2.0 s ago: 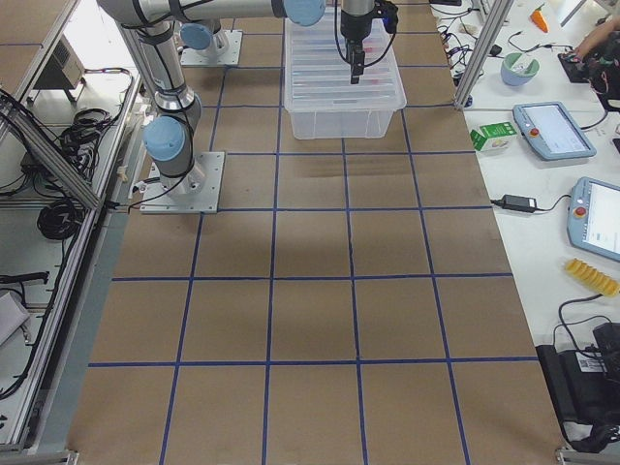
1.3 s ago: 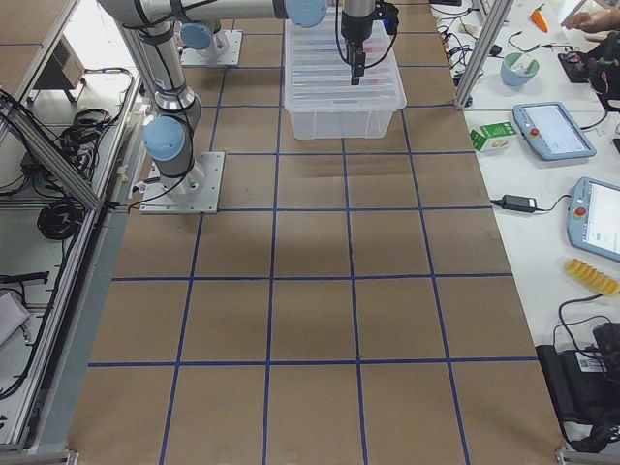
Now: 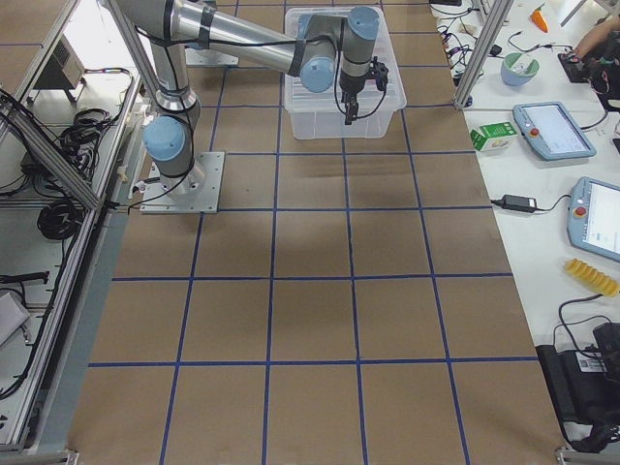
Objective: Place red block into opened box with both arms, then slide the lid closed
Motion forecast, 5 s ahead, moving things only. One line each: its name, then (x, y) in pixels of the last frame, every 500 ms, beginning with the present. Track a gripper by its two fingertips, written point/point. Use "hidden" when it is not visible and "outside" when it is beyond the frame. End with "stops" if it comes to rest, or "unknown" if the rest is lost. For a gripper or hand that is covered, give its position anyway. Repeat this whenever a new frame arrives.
clear ribbed plastic lid: (341, 58) (342, 68) (344, 77) (345, 86) (345, 93) stops
robot's left gripper: outside outside outside outside outside (340, 5)/(340, 13) (333, 20)/(333, 27) (334, 26)/(334, 30) (339, 13)/(339, 16) outside (337, 4)/(337, 8)
robot's right gripper: (345, 103)/(348, 123) (349, 111)/(353, 130) (352, 130)/(356, 149) (353, 144)/(357, 163) (352, 153)/(355, 173) (354, 147)/(357, 167) (351, 105)/(353, 126) (344, 69)/(345, 88) (344, 60)/(344, 79) stops

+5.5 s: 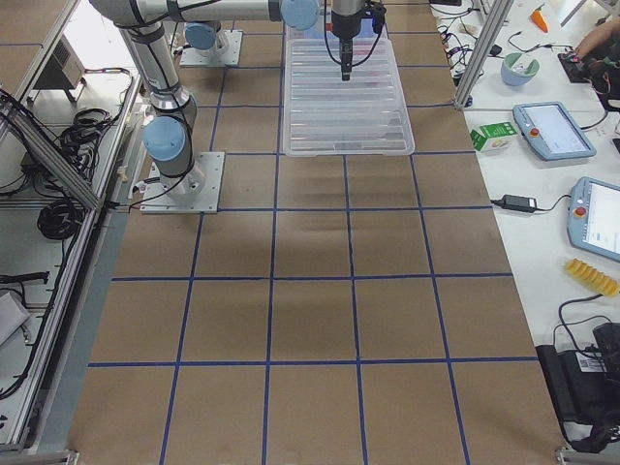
clear ribbed plastic lid: (345, 97) (345, 97) (345, 97) (345, 97) (345, 97) (345, 94) (344, 82) (343, 71) (342, 64) (341, 58) (341, 58)
robot's left gripper: (332, 29)/(332, 33) (326, 42)/(326, 46) (324, 50)/(324, 54) (328, 45)/(328, 52) (333, 13)/(334, 25) outside/(333, 1) outside stops
robot's right gripper: (345, 60)/(346, 80) (347, 63)/(347, 83) (352, 72)/(353, 93) (355, 112)/(359, 136) (353, 150)/(357, 175) (345, 159)/(348, 184) (345, 153)/(347, 178) (349, 130)/(351, 152) (349, 113)/(352, 134) (350, 107)/(354, 127) (352, 72)/(356, 92)

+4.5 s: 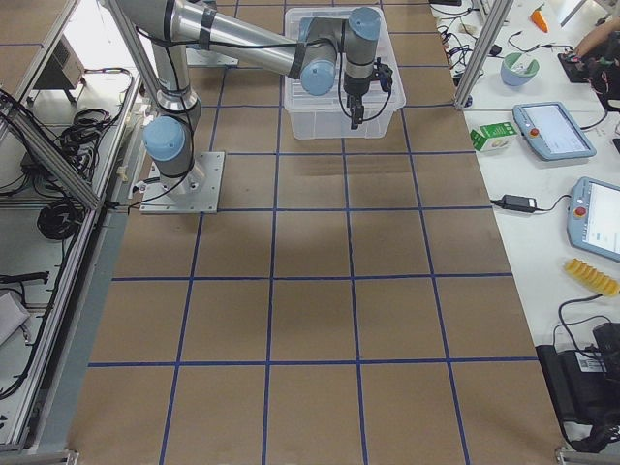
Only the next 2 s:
robot's right gripper: (350, 108)/(354, 128) (352, 75)/(356, 94) (345, 46)/(349, 66) stops

